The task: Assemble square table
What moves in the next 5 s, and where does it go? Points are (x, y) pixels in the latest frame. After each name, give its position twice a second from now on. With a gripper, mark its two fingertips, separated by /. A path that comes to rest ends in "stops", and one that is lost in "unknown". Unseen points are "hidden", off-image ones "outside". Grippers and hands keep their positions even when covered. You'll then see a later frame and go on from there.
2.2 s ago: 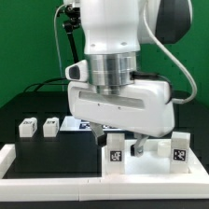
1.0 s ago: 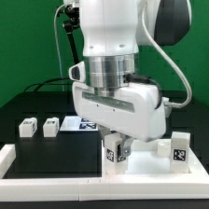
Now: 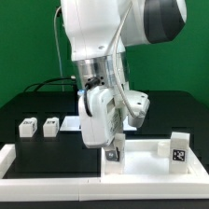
gripper: (117, 149)/(114, 156) (119, 146)/(112, 161) (128, 132)/(124, 143) (128, 132)/(124, 144) (124, 129)/(135, 136) (120, 132)/(143, 136) (101, 125)/(137, 122) (91, 128)/(128, 124) (95, 138)/(129, 136) (86, 157)/(119, 156) (79, 159)/(111, 157)

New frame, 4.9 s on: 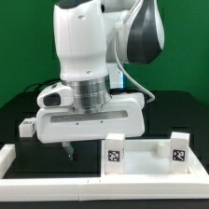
white square tabletop: (147, 163) (142, 163) (138, 163) (137, 160) (135, 156) (123, 153) (111, 151) (102, 149) (103, 151) (105, 153) (97, 157)
white table leg with tags: (115, 156) (111, 156) (106, 156) (109, 153) (113, 149) (119, 145) (125, 141) (129, 138) hidden hidden (134, 132)
white table leg with tags: (179, 154) (175, 154) (170, 154) (170, 150) (170, 143) (154, 135) (138, 127) (124, 121) (115, 122) (107, 123) (88, 127)
gripper: (78, 159)/(111, 156) (84, 159)/(105, 158) (93, 158)/(96, 158) (93, 158)/(96, 158) (91, 154)/(93, 154) (87, 157)/(90, 156) (88, 159)/(89, 158) (97, 160)/(96, 159) (123, 163)/(121, 162) (124, 163)/(122, 162) (131, 162)/(128, 162)

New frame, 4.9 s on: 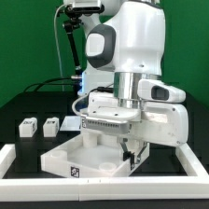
white square tabletop: (96, 156) (103, 161) (110, 163) (131, 163) (136, 163) (135, 163) stops
white table leg with tags: (135, 131) (133, 135) (135, 134) (154, 134) (158, 134) (157, 134) stops
white table leg with tags: (89, 126) (82, 131) (83, 134) (101, 133) (105, 134) (103, 134) stops
gripper: (132, 162)/(129, 162) (146, 160)/(143, 160) (141, 161)/(138, 161) (172, 161)/(169, 160) (176, 161)/(173, 160) (173, 163)/(156, 160) (175, 165)/(143, 159) (176, 159)/(143, 152) (148, 123)/(114, 113) (110, 111)/(82, 100) (101, 110)/(80, 99)

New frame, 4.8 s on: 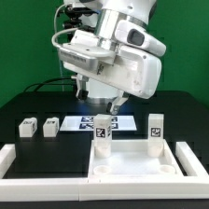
gripper: (109, 112)/(83, 100) (85, 117)/(73, 105) (59, 117)/(62, 103) (56, 116)/(69, 105) (38, 118)/(61, 112) (40, 117)/(67, 115) (37, 119)/(63, 119) (38, 122)/(64, 121) (38, 123)/(64, 121) (41, 127)/(66, 125) (45, 128)/(66, 126)

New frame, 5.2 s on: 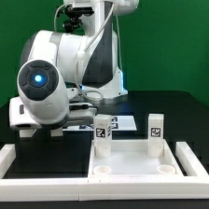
white table leg with tags: (57, 126) (57, 126) (54, 105) (54, 98) (59, 100) (67, 106) (98, 119) (127, 126) (133, 130) (162, 134) (169, 138)
gripper: (48, 128)/(63, 127) (51, 128)/(62, 127) (46, 107)/(58, 105) (46, 100)/(58, 97) (50, 99)/(65, 98) (51, 102)/(66, 101) (99, 115)/(116, 115) (118, 120)/(135, 119) (133, 129)/(150, 127) (160, 126)/(177, 124) (164, 129)/(181, 127)

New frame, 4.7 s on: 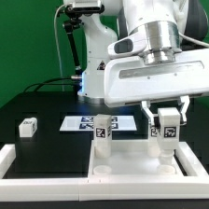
white square tabletop: (134, 163) (134, 163) (134, 163) (134, 162) (135, 162) (135, 162) (135, 162) (135, 162) (135, 162) (139, 162) (144, 161)
white table leg with tags: (156, 134) (156, 134) (156, 134) (155, 133) (155, 133) (155, 133) (155, 133) (155, 133) (155, 133) (158, 133) (164, 132)
white table leg with tags: (103, 134) (103, 134) (102, 134) (102, 134) (103, 135) (103, 135) (103, 135) (103, 135) (103, 135) (106, 134) (111, 133)
white table leg with tags: (169, 135) (169, 140) (169, 144) (170, 149) (167, 151) (167, 151) (167, 151) (167, 151) (167, 151) (171, 150) (176, 149)
gripper: (159, 127)/(177, 125) (164, 132)/(181, 130) (159, 136)/(176, 134) (160, 144)/(176, 142) (162, 145)/(178, 143) (152, 146)/(188, 142) (150, 145)/(187, 140) (144, 145)/(181, 140) (155, 151)/(192, 145) (161, 150)/(187, 147) (167, 148)/(184, 149)

